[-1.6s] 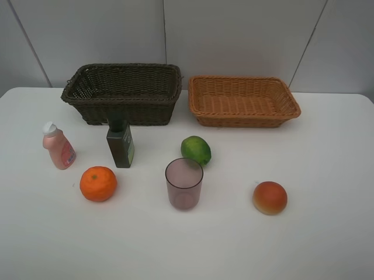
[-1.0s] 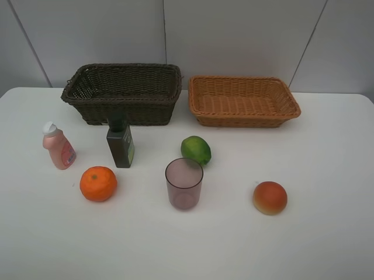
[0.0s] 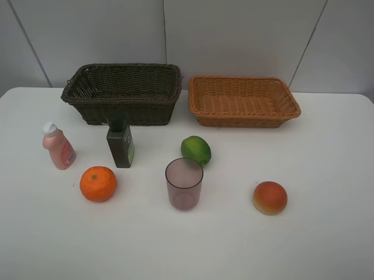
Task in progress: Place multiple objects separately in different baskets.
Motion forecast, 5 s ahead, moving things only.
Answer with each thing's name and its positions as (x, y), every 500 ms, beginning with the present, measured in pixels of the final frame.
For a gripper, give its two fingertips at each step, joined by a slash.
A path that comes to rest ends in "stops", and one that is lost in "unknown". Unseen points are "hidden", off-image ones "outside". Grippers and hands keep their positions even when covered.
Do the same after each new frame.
red-orange peach: (270, 198) (270, 198) (270, 198) (270, 198) (270, 198) (270, 198) (270, 198) (270, 198) (270, 195) (262, 156) (254, 117)
right gripper: outside outside (304, 149)/(356, 155) (260, 174)/(308, 179) (251, 189)/(298, 197) (249, 195)/(294, 203) (248, 200)/(290, 207) (253, 201)/(288, 207) (253, 198)/(287, 203) (247, 159)/(278, 162) (240, 121)/(268, 122)

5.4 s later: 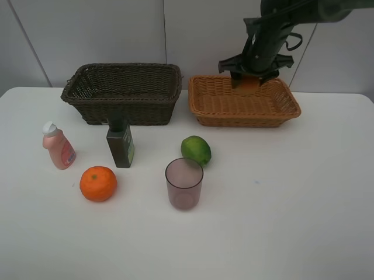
red-orange peach: (247, 83) (239, 96) (237, 100) stops
green lime: (196, 150) (196, 150) (196, 150) (196, 150) (196, 150) (196, 150) (196, 150) (196, 151) (195, 152) (196, 152) (204, 133)
right gripper: (234, 87)/(260, 86) (226, 97)/(256, 94) (213, 104)/(248, 100) (197, 111)/(237, 104) (176, 140)/(216, 128) (176, 154)/(214, 140) (176, 160)/(212, 146) (179, 163)/(210, 150) (183, 162)/(207, 152) (183, 162)/(208, 152) (189, 144)/(216, 133)

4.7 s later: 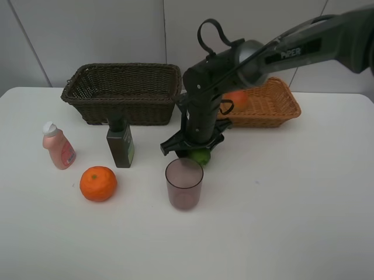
green lime: (196, 151) (209, 119) (245, 97) (260, 85) (264, 91) (259, 98) (253, 101) stops
right gripper: (183, 162)/(208, 151) (193, 131)/(222, 118) (229, 105)/(260, 97) (245, 89)/(273, 86) (249, 93)/(277, 93) (246, 98)/(276, 101) (242, 99)/(276, 103) (243, 96)/(280, 94) (233, 99)/(276, 92) (213, 111)/(257, 97) (195, 123)/(240, 103)

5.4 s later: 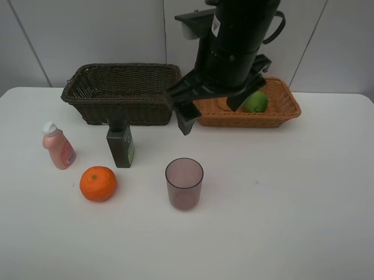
right gripper: (186, 134)/(233, 110) (244, 135)/(293, 118) (322, 132)/(373, 124) outside outside outside outside outside outside outside outside

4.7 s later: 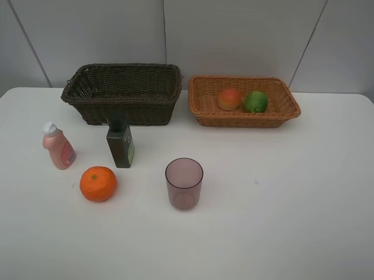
left gripper: outside outside outside outside (8, 124)/(0, 117) (32, 121)/(16, 112) (77, 117)/(59, 107) (123, 113)/(102, 101) (161, 145)/(146, 132) (185, 171)/(174, 158) (185, 180)/(173, 167)

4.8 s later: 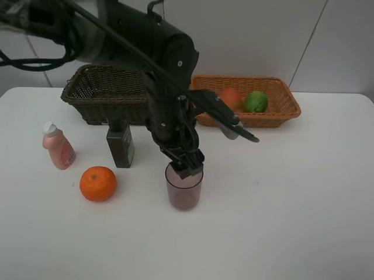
translucent purple cup: (184, 183) (185, 184) (185, 184) (186, 182) (186, 180) (187, 179) (199, 138) (209, 97) (173, 67) (125, 48) (128, 77)
left gripper: (185, 178)/(173, 164) (186, 183)/(173, 171) (185, 185)/(174, 175) (182, 181)/(175, 175) (180, 178)/(176, 174) (180, 176)/(176, 173) (191, 133)/(186, 130) (199, 90)/(195, 87) (162, 62)/(157, 60) (114, 47)/(109, 47) (119, 77)/(115, 75)

